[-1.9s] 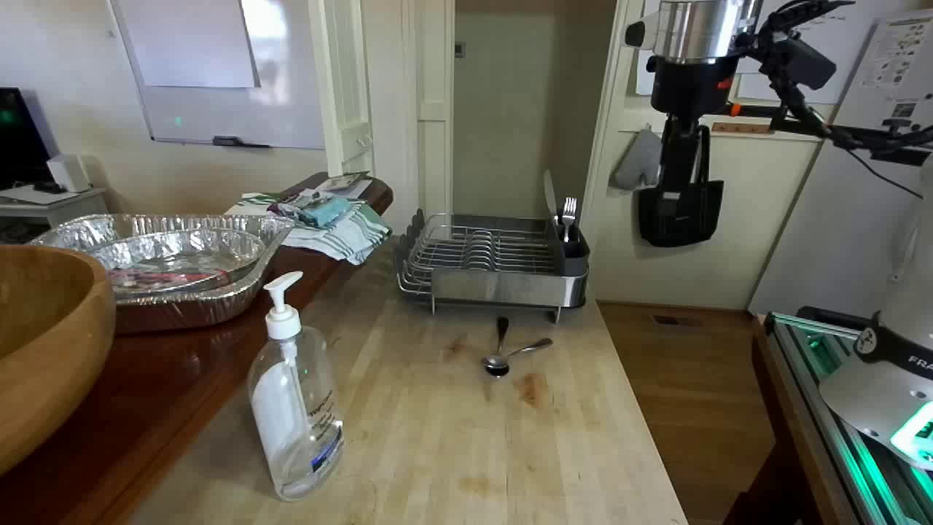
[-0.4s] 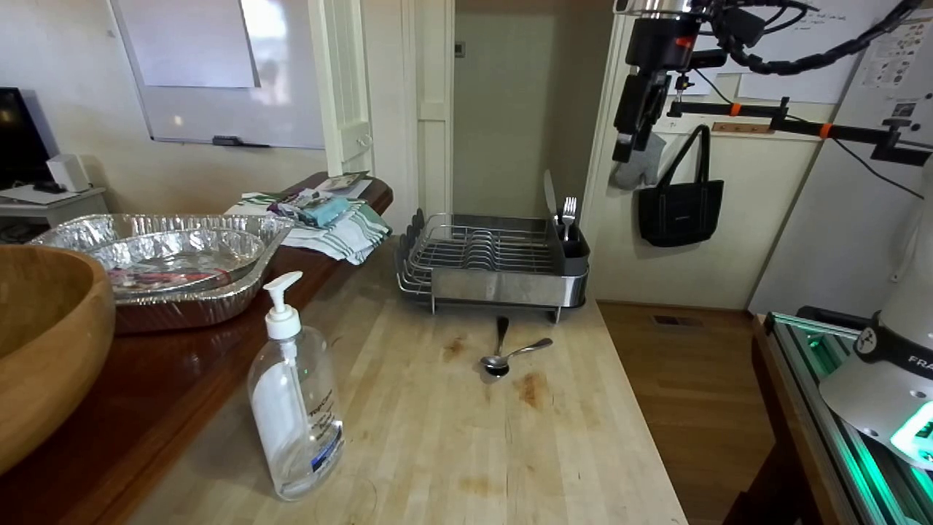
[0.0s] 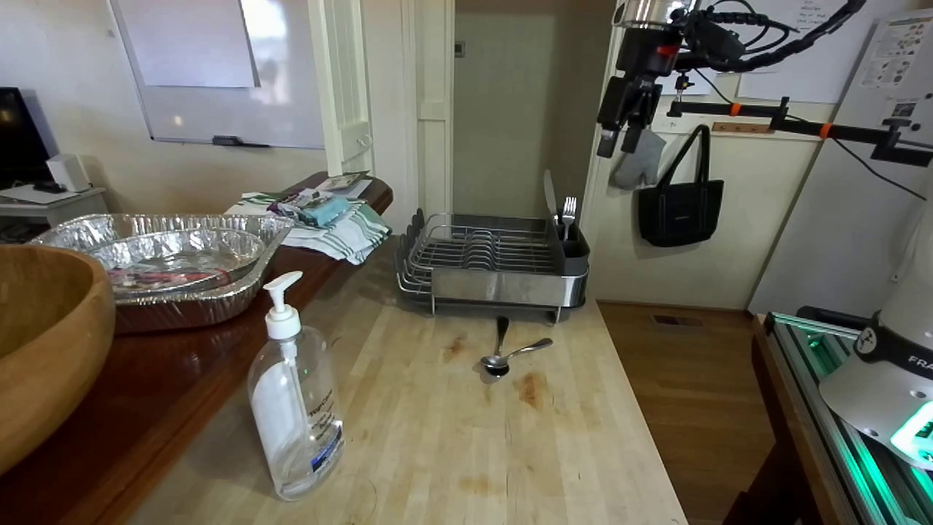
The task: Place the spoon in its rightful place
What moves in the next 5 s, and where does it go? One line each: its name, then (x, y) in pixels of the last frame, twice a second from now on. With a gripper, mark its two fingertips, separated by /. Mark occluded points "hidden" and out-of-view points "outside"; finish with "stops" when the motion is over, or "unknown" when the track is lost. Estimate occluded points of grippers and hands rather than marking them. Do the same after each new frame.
gripper: (626, 153)/(605, 158) (629, 155)/(602, 155) (632, 146)/(605, 143) (630, 144)/(604, 142) (622, 137)/(596, 134) (601, 138)/(577, 138) (592, 155)/(573, 161) (586, 172)/(572, 182) (580, 188)/(568, 201) (572, 203)/(566, 211) (567, 203)/(565, 205)

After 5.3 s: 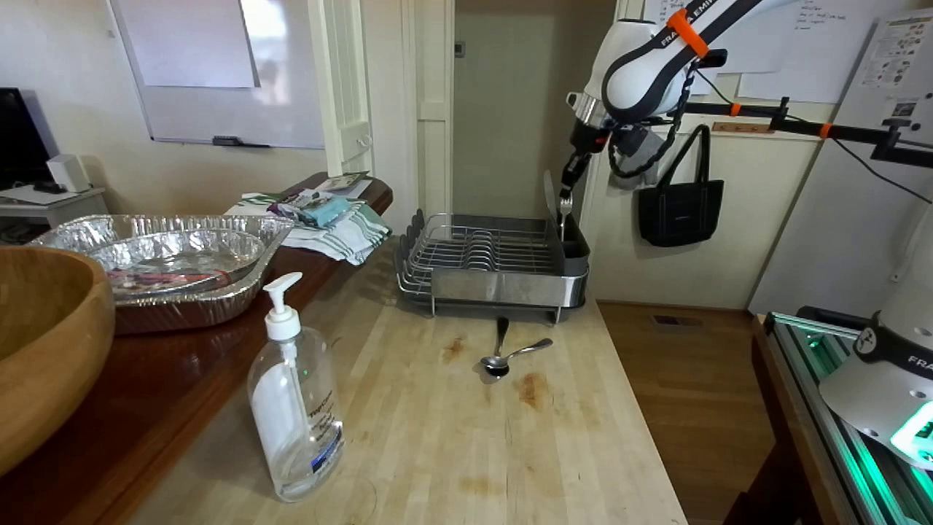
silver fork: (563, 229) (561, 218) (563, 198) (562, 172) (553, 158) (542, 172) (533, 204) (549, 245) (574, 277) (584, 300) (577, 315)
gripper: (565, 197)/(564, 198) (562, 184)/(561, 185) (567, 160)/(567, 161) (571, 131)/(570, 131) (566, 110)/(566, 111) (547, 122)/(547, 123) (534, 152)/(534, 152) (537, 191)/(537, 192) (554, 229)/(555, 230) (558, 257)/(559, 259) (544, 272)/(545, 273)

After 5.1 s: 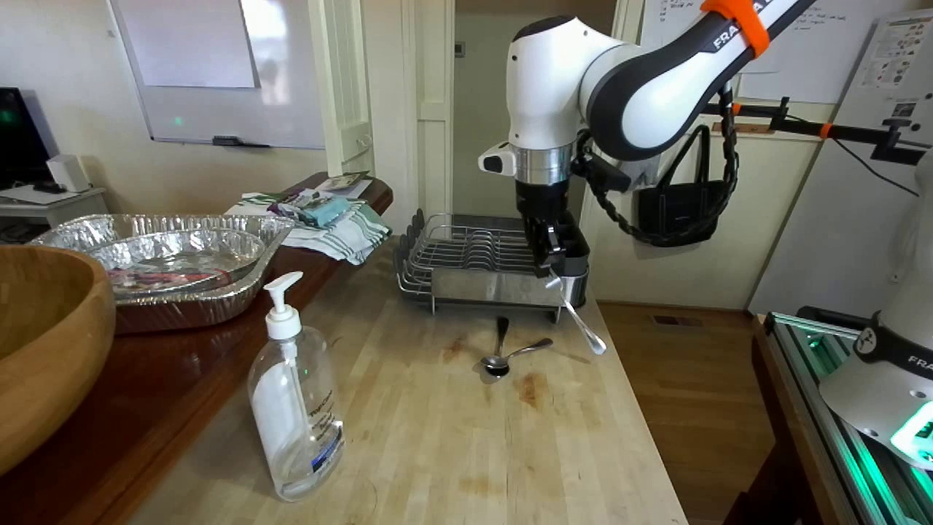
silver fork: (576, 316) (564, 331) (554, 337) (544, 342) (539, 347) (532, 351) (525, 354) (518, 357) (510, 360) stops
gripper: (541, 273)/(542, 274) (528, 294)/(529, 295) (516, 303)/(516, 304) (502, 314)/(502, 316) (492, 323)/(492, 325) (483, 329)/(483, 331) (475, 334)/(475, 335) (470, 332)/(470, 342) (464, 321)/(463, 344) (455, 292)/(447, 323) (478, 245)/(462, 275)

